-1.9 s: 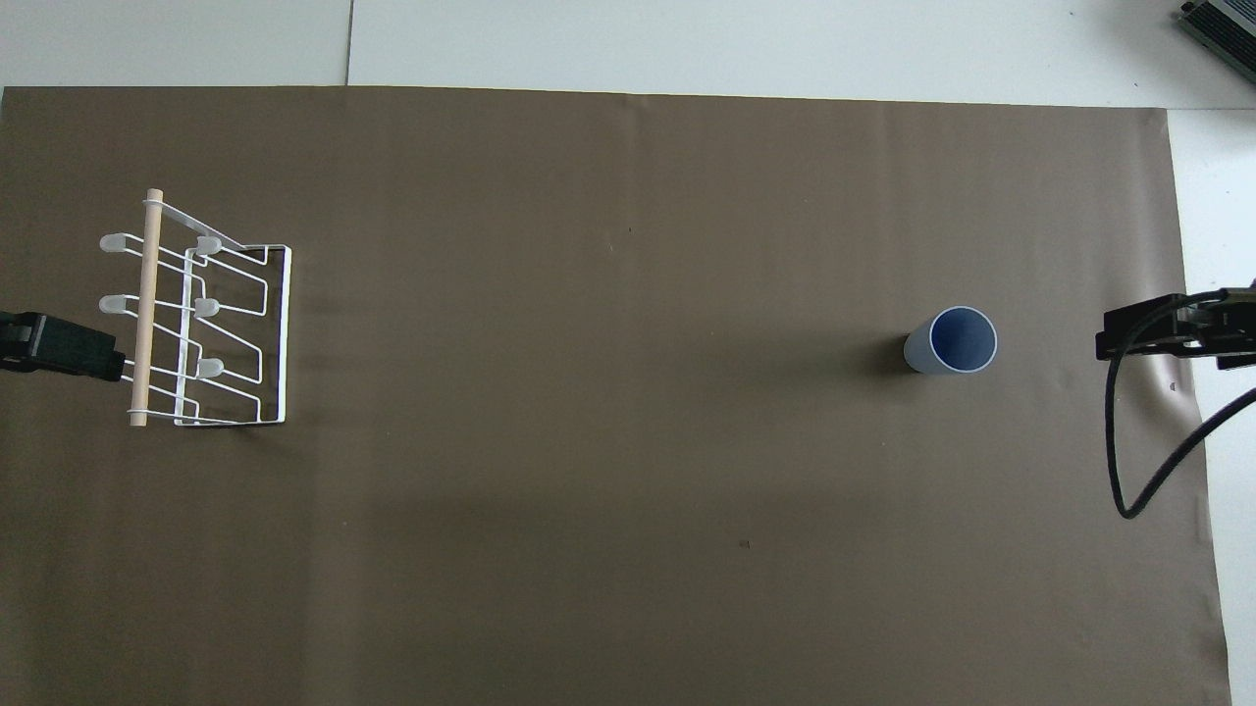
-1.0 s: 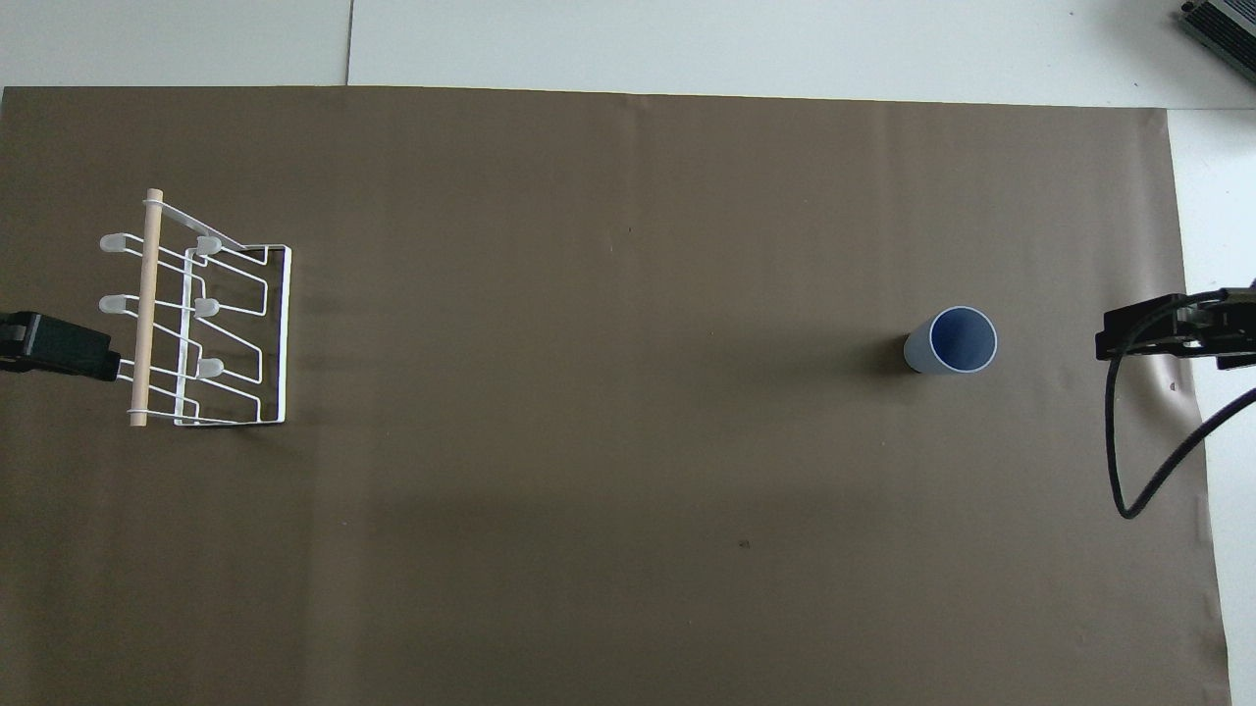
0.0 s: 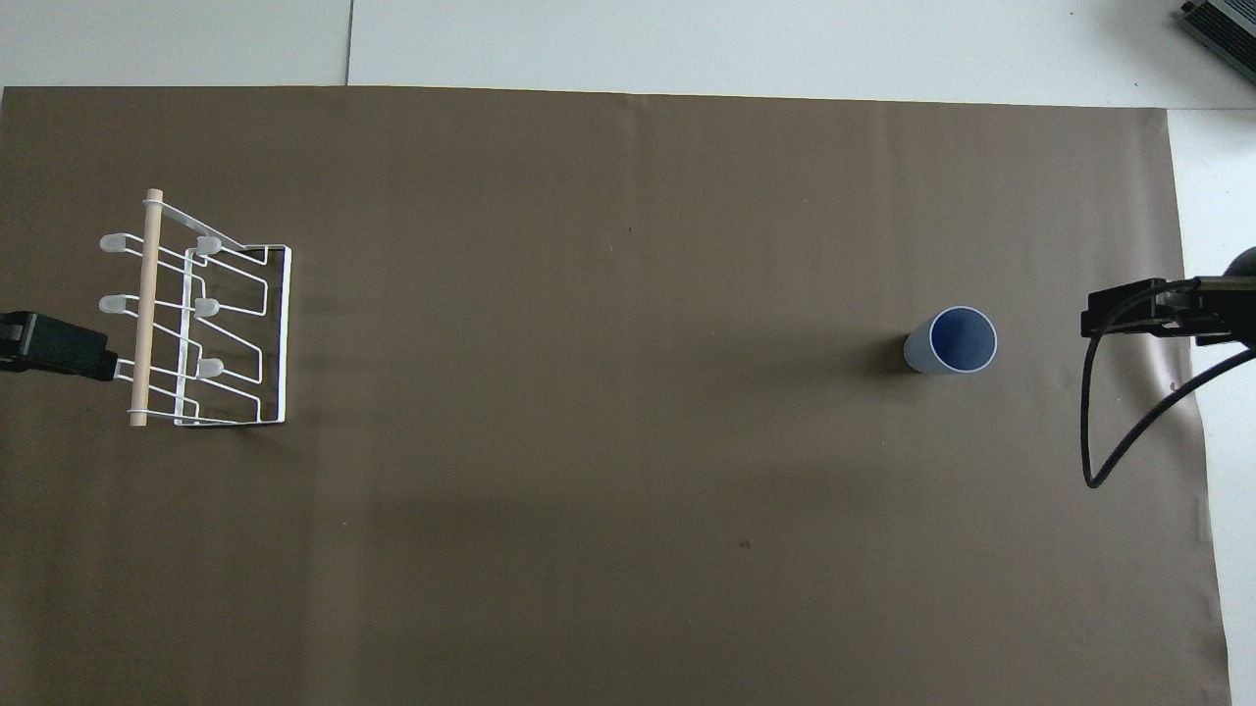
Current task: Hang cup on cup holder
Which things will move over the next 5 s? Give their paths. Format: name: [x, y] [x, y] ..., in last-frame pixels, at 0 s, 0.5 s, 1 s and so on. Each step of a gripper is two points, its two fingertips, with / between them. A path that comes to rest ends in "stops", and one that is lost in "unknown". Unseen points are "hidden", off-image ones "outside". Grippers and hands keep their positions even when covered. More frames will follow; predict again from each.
blue cup: [952, 341] [952, 341] [952, 341] [952, 341] [952, 341] [955, 330] [911, 309] [830, 305] [744, 319] [691, 280] [653, 253]
robot's left gripper: [100, 365]/outside [99, 365]/outside [97, 365]/outside [97, 365]/outside [97, 365]/outside [97, 365]/outside [97, 365]/outside [157, 354]/[50, 375] [275, 318]/[193, 388] [368, 246]/[339, 360] [450, 220]/[454, 334]
robot's right gripper: [1198, 331]/[1090, 323] [1128, 318]/[1037, 317] [1044, 303]/[968, 306] [1025, 324]/[956, 338] [996, 332]/[972, 336] [989, 324]/[985, 324] [956, 303]/[953, 304] [864, 307]/[861, 307] [779, 332]/[777, 331] [746, 292]/[746, 290] [681, 283]/[681, 280]

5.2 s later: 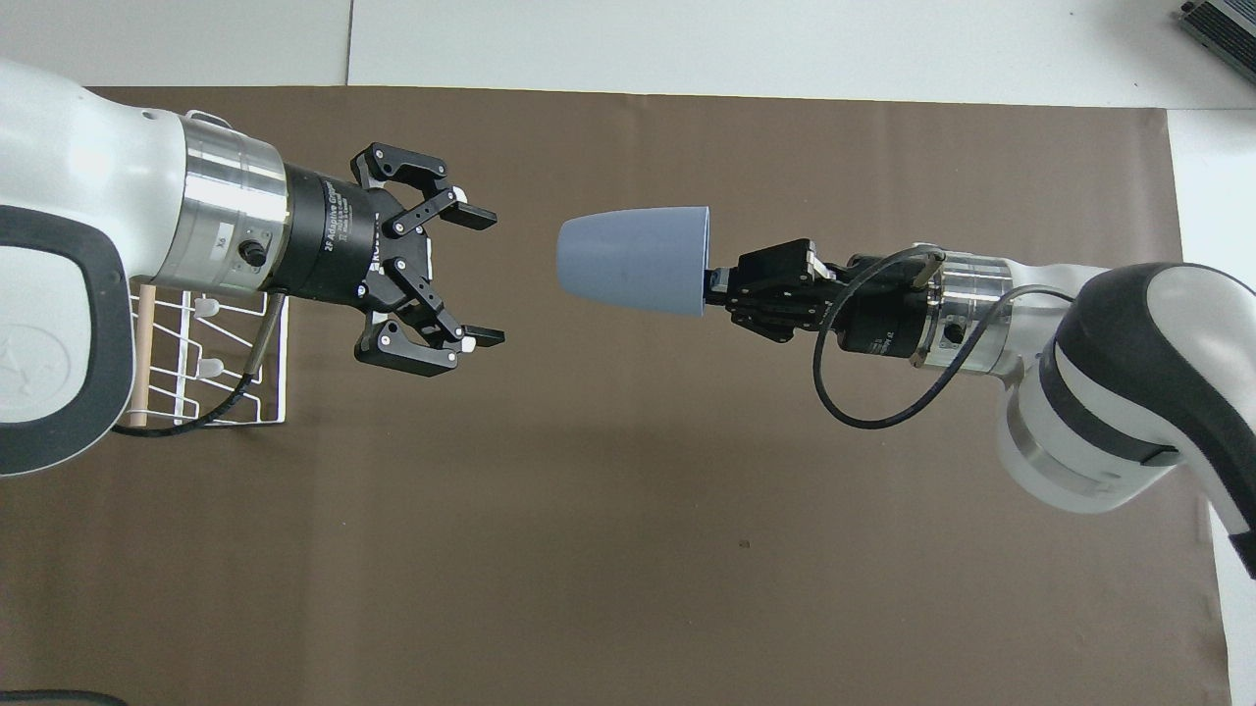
blue cup: [636, 259] [632, 266] [632, 269] [632, 269] [634, 271] [644, 279] [622, 285] [558, 308] [467, 323] [360, 298] [274, 244]
robot's left gripper: [483, 223]/[490, 330] [550, 220]/[560, 324] [583, 229]/[593, 335] [604, 227]/[617, 334] [611, 228]/[624, 316] [620, 236]/[629, 324] [595, 235]/[599, 322] [537, 261]/[524, 340] [454, 279]/[425, 346] [347, 247]/[301, 303] [274, 201]/[221, 252]
robot's right gripper: [681, 284]/[681, 282] [676, 290]/[676, 288] [677, 293]/[677, 290] [677, 294]/[677, 292] [679, 294]/[679, 292] [683, 299]/[683, 280] [719, 319]/[713, 274] [813, 327]/[781, 303] [933, 294]/[868, 299] [1026, 279]/[941, 288] [1126, 304]/[1029, 299]

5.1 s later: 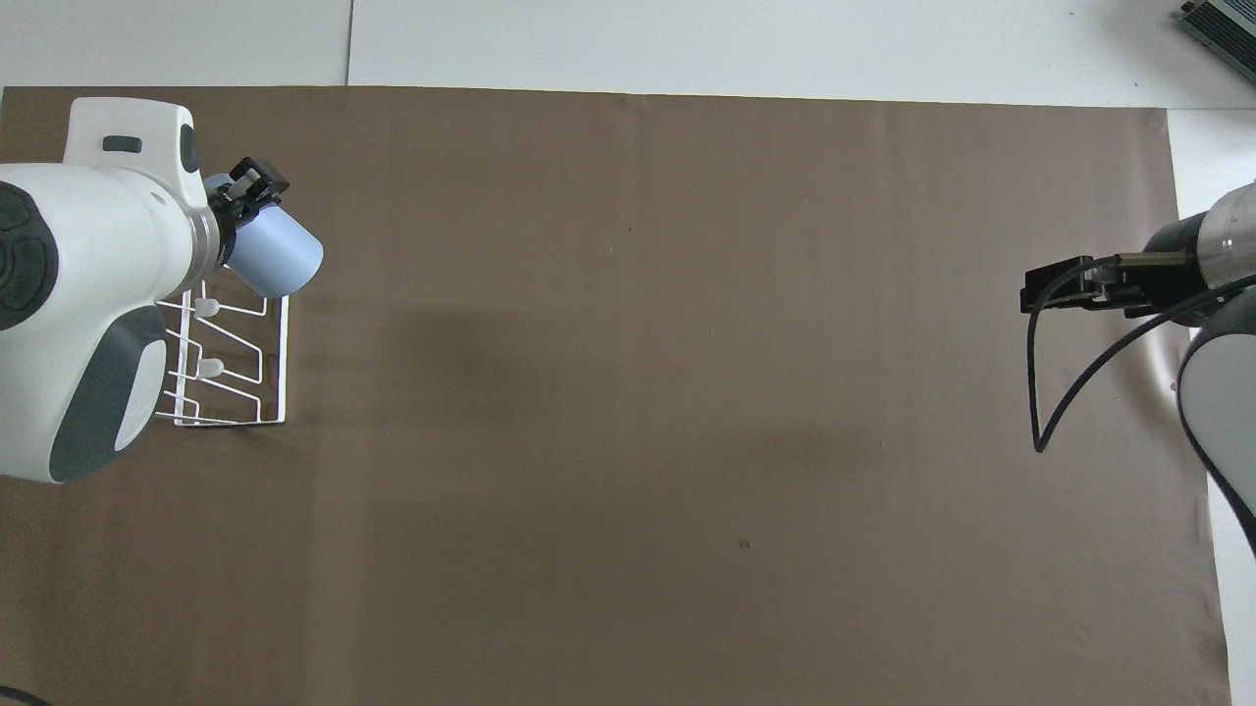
blue cup: [265, 237] [206, 210] [204, 223] [217, 246] [224, 257] [238, 268] stops
robot's left gripper: [264, 196]/[211, 246] [192, 163]/[134, 209] [206, 185]/[148, 225] [215, 213]/[159, 250] [218, 211]/[153, 254] [206, 209]/[131, 255] [323, 252]/[239, 290] [312, 292]/[211, 307] [195, 318]/[82, 314] [186, 335]/[74, 327] [133, 342]/[22, 329]
robot's right gripper: [1126, 305]/[1029, 300] [1125, 307]/[1028, 302] [1127, 307]/[1030, 302] [1182, 311]/[1082, 301] [1197, 319]/[1097, 308] [1202, 326]/[1101, 318] [1202, 326]/[1101, 318] [1209, 326]/[1106, 318] [1237, 333]/[1129, 325] stops

